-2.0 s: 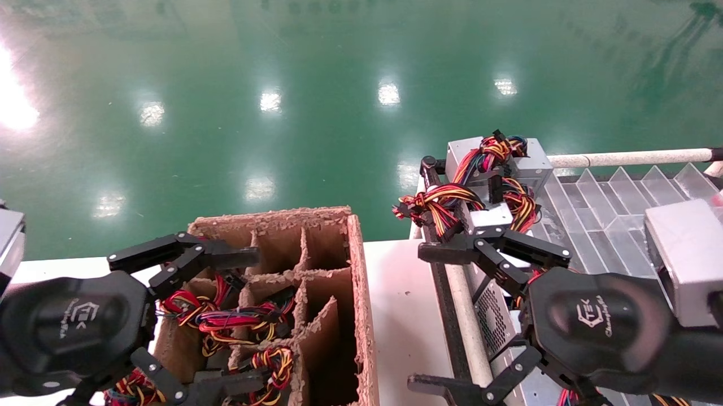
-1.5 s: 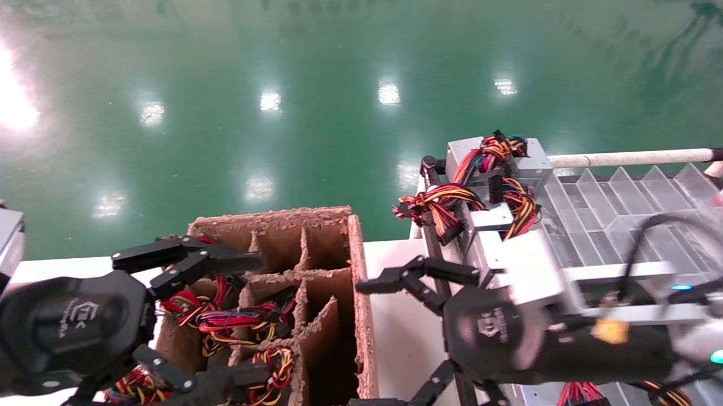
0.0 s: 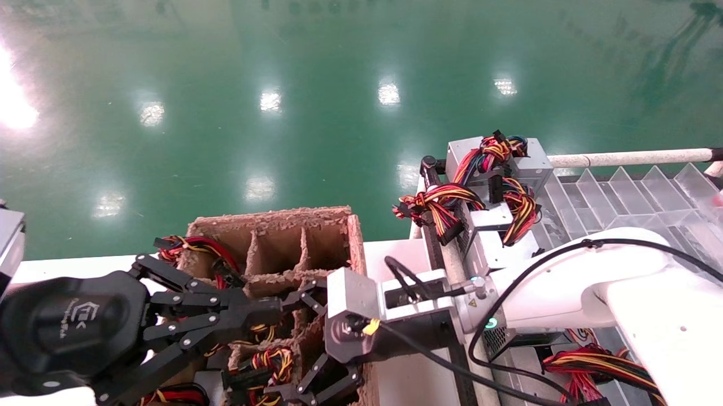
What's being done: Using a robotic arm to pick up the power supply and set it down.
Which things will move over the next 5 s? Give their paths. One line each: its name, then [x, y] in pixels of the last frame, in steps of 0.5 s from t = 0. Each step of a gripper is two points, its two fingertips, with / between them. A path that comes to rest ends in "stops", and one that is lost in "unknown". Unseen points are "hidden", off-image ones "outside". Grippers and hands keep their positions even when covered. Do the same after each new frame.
gray power supply with bundled cables: [261, 390] [260, 388] [260, 386] [259, 380] [259, 373] [257, 349] [247, 254] [290, 185] [437, 174] [569, 191] [628, 206]
robot's right gripper: [274, 398]/[278, 328] [274, 398]/[277, 335] [268, 384]/[271, 342] [265, 366]/[266, 352] [254, 342]/[255, 335] [240, 278]/[242, 272] [232, 158]/[234, 153] [282, 26]/[284, 19] outside outside outside

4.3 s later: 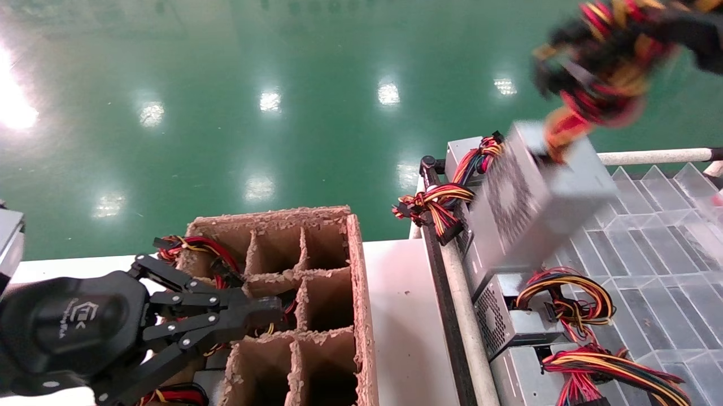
gray power supply with bundled cables: [546, 185] [605, 200] [664, 215] [610, 199] [573, 208] [563, 202] [559, 198] [548, 200] [541, 206] [548, 206] [548, 208]
robot's right gripper: outside outside outside [716, 104]/[721, 100] [635, 107]/[638, 104] [623, 103]/[627, 100] [630, 87]/[634, 85] [591, 102]/[594, 100] [553, 120]/[556, 118] [544, 104]/[551, 98] [525, 89]/[546, 64]

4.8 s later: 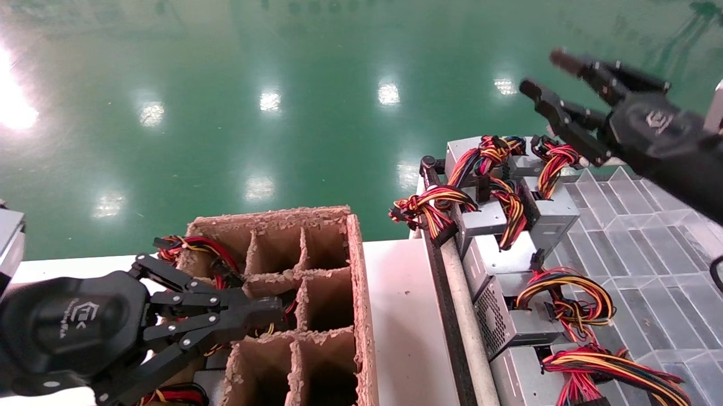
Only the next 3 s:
robot's left gripper: [282, 314]/[282, 308] [282, 314]/[282, 308] [282, 317]/[282, 306] [280, 334]/[279, 291] [269, 364]/[268, 269] [259, 381]/[260, 260] [258, 383]/[259, 258]
robot's right gripper: [537, 87]/[552, 71] [500, 119]/[525, 83] [468, 183]/[487, 127] [446, 266]/[454, 187] [433, 357]/[436, 256] [433, 391]/[435, 283] [432, 385]/[435, 279]

